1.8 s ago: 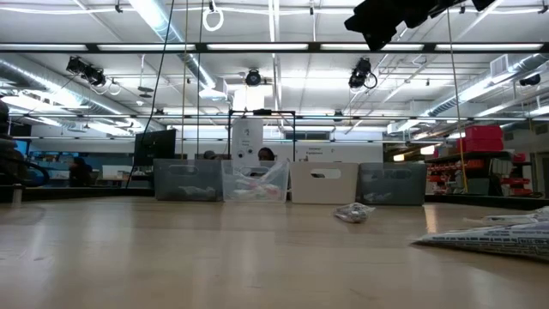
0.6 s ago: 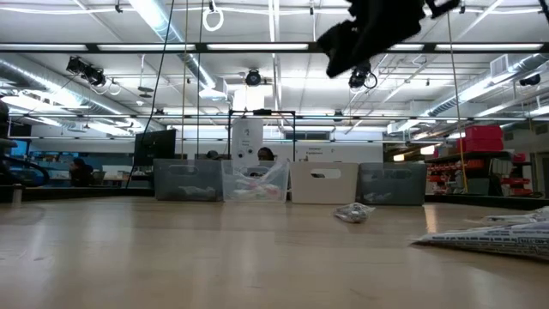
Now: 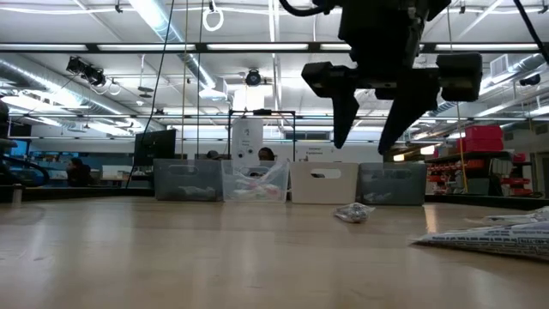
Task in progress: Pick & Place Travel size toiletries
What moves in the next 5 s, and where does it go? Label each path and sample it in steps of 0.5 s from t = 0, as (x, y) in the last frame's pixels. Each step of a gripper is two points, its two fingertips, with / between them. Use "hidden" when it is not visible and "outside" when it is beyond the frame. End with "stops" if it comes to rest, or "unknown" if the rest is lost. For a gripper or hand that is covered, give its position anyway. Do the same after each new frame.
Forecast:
small plastic-wrapped silver toiletry: (353, 213) (353, 213) (353, 213) (354, 213) (356, 213) (358, 213) (351, 190) (342, 162) (333, 134) (305, 60) (318, 62)
robot's right gripper: (380, 136)/(338, 133) (348, 123)/(312, 118) (351, 169)/(319, 165) (381, 197)/(342, 193) (373, 204)/(337, 199) (370, 205)/(352, 203) (371, 203)/(359, 202) (373, 165)/(361, 166) (346, 128)/(336, 130) (315, 57)/(309, 59) (324, 53)/(320, 56)

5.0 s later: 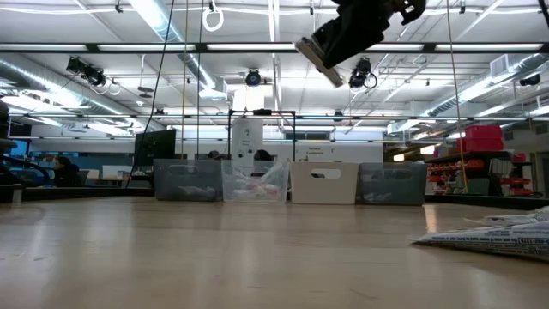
small plastic-wrapped silver toiletry: (318, 62) (343, 66) (359, 89) (375, 112) (380, 138) (382, 165) (384, 192) stops
robot's right gripper: (324, 53)/(320, 56) (349, 59)/(346, 62) (348, 59)/(347, 61) (372, 99)/(374, 100) (382, 133)/(385, 134) (384, 147)/(387, 149) (380, 146)/(390, 150) (370, 110)/(379, 116) (363, 66)/(365, 71) (362, 30)/(362, 31) outside

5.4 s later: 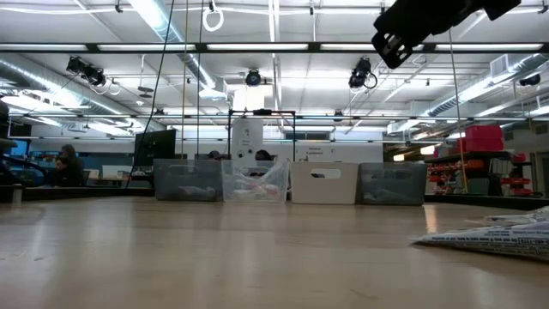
small clear toiletry packet: (508, 222) (508, 222) (508, 222) (508, 222) (509, 222) (511, 222) (514, 222) (516, 207) (484, 135) (395, 92) (348, 116)
robot's right gripper: (377, 7)/(377, 7) (414, 8)/(413, 9) (433, 50)/(421, 55) (499, 78)/(438, 89) (545, 157)/(473, 161) outside/(491, 213) (546, 221)/(513, 219) (547, 213)/(526, 213) (513, 117)/(494, 119) (408, 88)/(400, 90) (349, 111)/(348, 112)

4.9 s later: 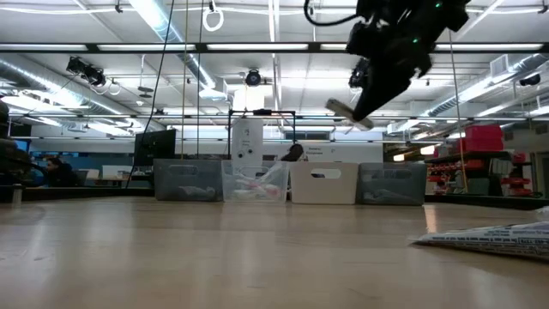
small clear toiletry packet: (349, 114) (348, 127) (363, 151) (377, 175) (380, 192) stops
robot's right gripper: (358, 109)/(356, 110) (351, 122)/(353, 123) (381, 146)/(384, 147) (379, 147)/(391, 150) (371, 116)/(379, 120) (364, 71)/(364, 72) (397, 10)/(396, 10) (507, 71)/(486, 83) outside/(512, 141) outside/(519, 172) outside

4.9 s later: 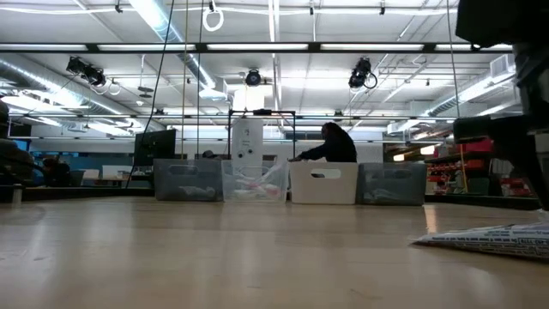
toothbrush in clear wrapper: (546, 215) hidden hidden hidden hidden hidden hidden (315, 88) (299, 51) (303, 43) (294, 48)
robot's right gripper: outside outside outside outside outside outside (438, 107)/(423, 108) (346, 104)/(345, 106) (303, 59)/(306, 64) (300, 47)/(303, 53) (292, 45)/(295, 51)

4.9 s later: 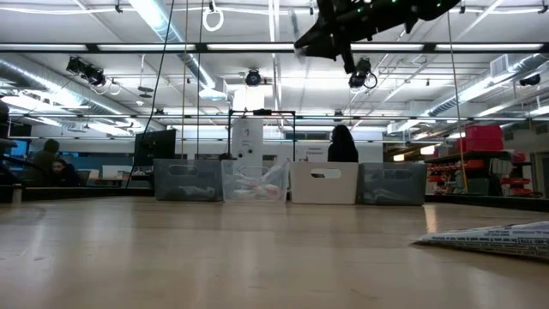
toothbrush in clear wrapper: (297, 37) (281, 91) (272, 128) (263, 160) (257, 176) stops
robot's right gripper: (295, 38)/(298, 44) (276, 84)/(280, 90) (270, 133)/(275, 138) (264, 128)/(275, 141) (261, 112)/(270, 126) (268, 68)/(269, 72) outside outside outside outside outside/(469, 34)

